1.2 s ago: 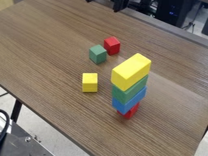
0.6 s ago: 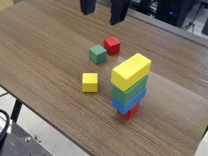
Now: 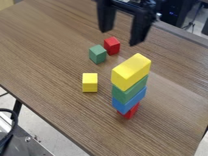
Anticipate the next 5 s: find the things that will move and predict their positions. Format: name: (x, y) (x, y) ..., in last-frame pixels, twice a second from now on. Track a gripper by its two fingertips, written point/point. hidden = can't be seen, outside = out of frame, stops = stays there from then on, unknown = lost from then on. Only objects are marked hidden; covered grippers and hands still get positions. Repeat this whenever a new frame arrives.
long yellow rectangular block: (131, 72) (131, 72) (131, 72) (131, 72) (131, 72) (130, 71) (115, 59) (101, 46) (86, 34) (83, 36) (73, 40)
black robot gripper: (106, 30)/(136, 44) (116, 43)/(144, 58) (120, 52)/(148, 68) (121, 56)/(147, 71) (122, 60)/(146, 73) (122, 60)/(140, 68) (106, 50)/(125, 54) (91, 39)/(110, 39) (75, 29)/(95, 25) (76, 33)/(93, 26) (66, 37)/(82, 30)

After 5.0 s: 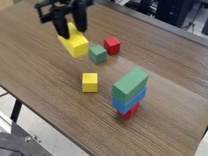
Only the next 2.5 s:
long yellow rectangular block: (73, 40) (62, 35) (58, 41) (57, 47) (57, 49) (59, 46)
black robot gripper: (66, 37)/(82, 30) (55, 32)/(69, 25) (52, 38)/(65, 31) (49, 42)/(64, 36) (46, 43)/(63, 36) (53, 29)/(78, 21)

